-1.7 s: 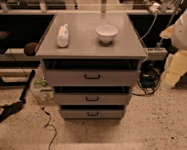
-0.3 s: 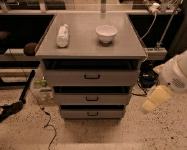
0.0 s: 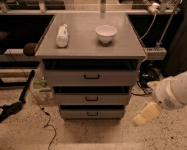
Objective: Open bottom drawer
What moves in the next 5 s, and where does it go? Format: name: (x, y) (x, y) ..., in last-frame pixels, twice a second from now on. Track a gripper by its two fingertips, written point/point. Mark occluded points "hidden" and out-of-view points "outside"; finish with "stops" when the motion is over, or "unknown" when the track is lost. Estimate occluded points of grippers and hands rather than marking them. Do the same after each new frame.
robot gripper with yellow fingers: (133, 124)/(148, 84) (133, 123)/(148, 84) (130, 127)/(146, 89) (127, 133)/(142, 97) (123, 139)/(137, 105) (118, 143)/(132, 113) (115, 144)/(128, 116) (113, 145)/(125, 116) (110, 142)/(121, 116) (106, 138)/(118, 115) (101, 134)/(113, 112)

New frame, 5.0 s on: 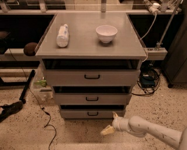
robot gripper with yellow fingers: (101, 134)/(113, 112) (100, 133)/(112, 111) (99, 131)/(110, 109) (98, 127)/(107, 106) (97, 124)/(106, 105) (97, 122)/(106, 104) (98, 121)/(107, 104) (99, 122)/(109, 104) (101, 122)/(111, 105) (102, 122)/(111, 106) (103, 120)/(109, 109)

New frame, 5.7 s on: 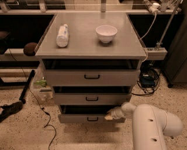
grey drawer with black handle: (92, 114) (92, 115) (92, 115) (92, 115) (92, 115) (92, 115) (92, 116) (92, 117) (92, 118) (92, 119) (92, 120)
robot gripper with yellow fingers: (105, 118)/(107, 112) (105, 119)/(107, 114) (105, 119)/(107, 114) (105, 119)/(109, 113) (105, 128)/(115, 111) (107, 126)/(114, 113) (108, 125)/(113, 115) (109, 125)/(112, 117) (110, 125)/(111, 119) (109, 129)/(112, 121) (109, 133)/(113, 122)

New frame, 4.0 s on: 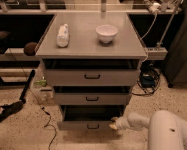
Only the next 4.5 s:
grey drawer with black handle: (92, 118) (92, 119) (92, 120) (92, 121) (92, 122) (92, 123) (92, 123) (92, 125) stops
robot gripper with yellow fingers: (110, 125)/(111, 119) (109, 129)/(112, 121) (109, 133)/(113, 122) (109, 138)/(114, 124) (109, 144)/(116, 125) (109, 148)/(118, 126) (110, 147)/(118, 127) (112, 143)/(116, 132) (112, 141)/(113, 135) (111, 147)/(114, 135)

